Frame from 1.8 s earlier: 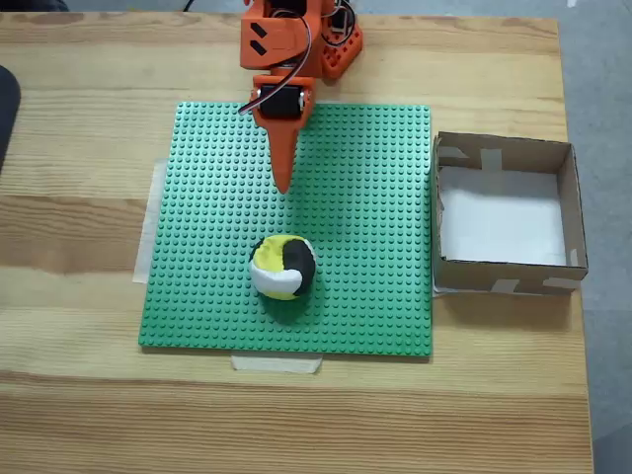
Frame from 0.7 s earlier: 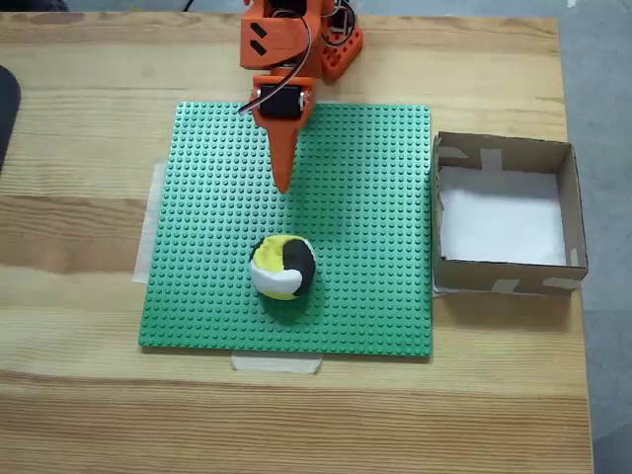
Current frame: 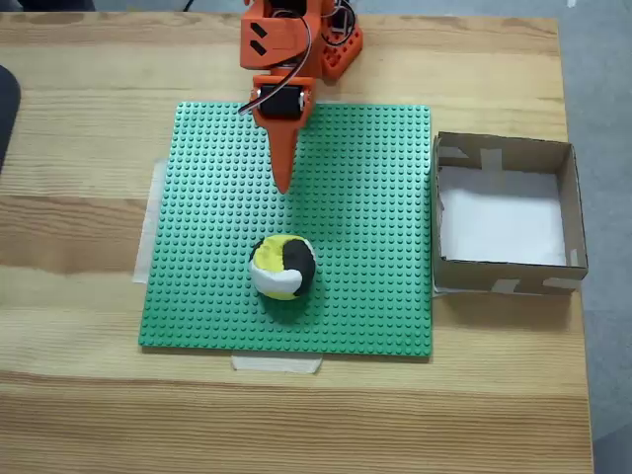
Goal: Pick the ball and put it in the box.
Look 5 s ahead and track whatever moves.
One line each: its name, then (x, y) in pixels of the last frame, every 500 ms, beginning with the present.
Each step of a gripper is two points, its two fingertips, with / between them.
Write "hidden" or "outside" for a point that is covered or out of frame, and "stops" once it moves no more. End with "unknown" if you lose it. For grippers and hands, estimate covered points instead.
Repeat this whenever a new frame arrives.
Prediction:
orange gripper: (282, 192)/(283, 189) (282, 192)/(283, 189) (282, 192)/(283, 189) (282, 192)/(283, 189) (277, 192)/(278, 189) (278, 185)/(279, 183) (275, 178)/(276, 176) (267, 185)/(269, 182) (261, 200)/(263, 197) (265, 217)/(267, 210) (262, 257)/(267, 220)

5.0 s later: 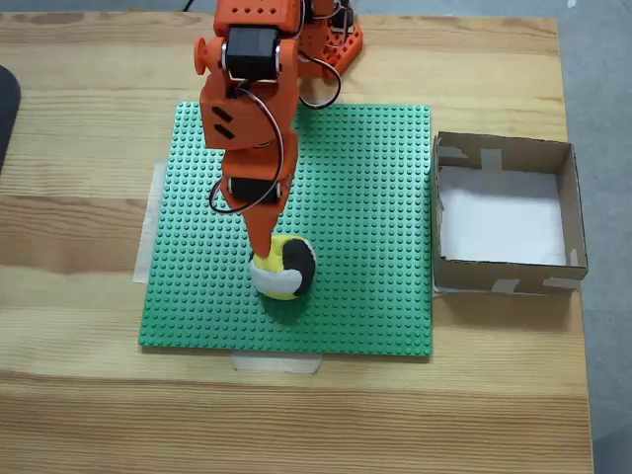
yellow, black and white ball: (282, 267) (282, 267) (284, 268) (285, 272) (285, 274) (285, 272) (285, 268) (291, 260) (298, 251) (324, 237) (419, 203)
orange gripper: (262, 257)/(267, 220) (261, 282)/(269, 227) (271, 297)/(275, 235) (277, 301)/(280, 243) (280, 297)/(281, 246) (281, 287)/(282, 247) (282, 276)/(282, 248) (289, 266)/(288, 241) (296, 256)/(295, 231) (322, 241)/(319, 219) (421, 206)/(409, 188)

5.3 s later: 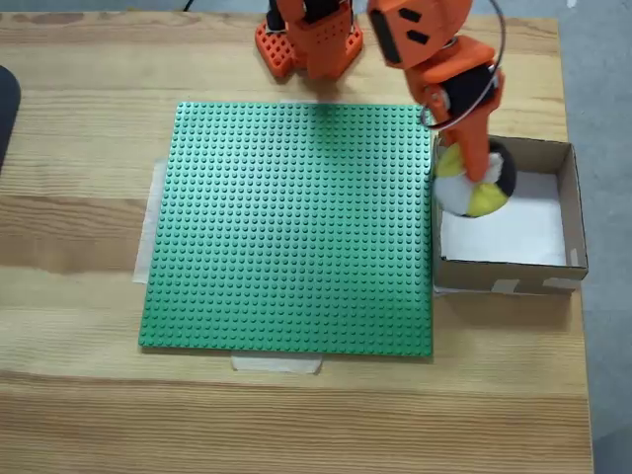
yellow, black and white ball: (474, 178) (519, 147) (513, 159) (507, 171) (508, 183) (514, 205) (513, 225) stops
orange gripper: (477, 181)/(460, 166) (520, 151)/(502, 138) (515, 162)/(497, 149) (511, 174)/(493, 160) (512, 186)/(495, 171) (524, 198)/(506, 182) (535, 201)/(513, 184) (529, 187)/(511, 173) (501, 164)/(495, 161) (461, 155)/(457, 152) (408, 160)/(405, 158)

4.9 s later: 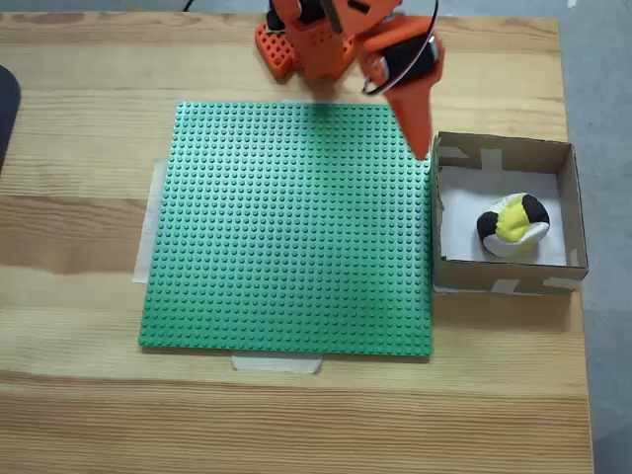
orange gripper: (422, 159)/(419, 157) (358, 165)/(356, 163) (321, 171)/(320, 169) (307, 174)/(306, 172) (292, 177)/(292, 175) (283, 182)/(283, 180) (281, 191)/(282, 189) (275, 194)/(275, 191) stops

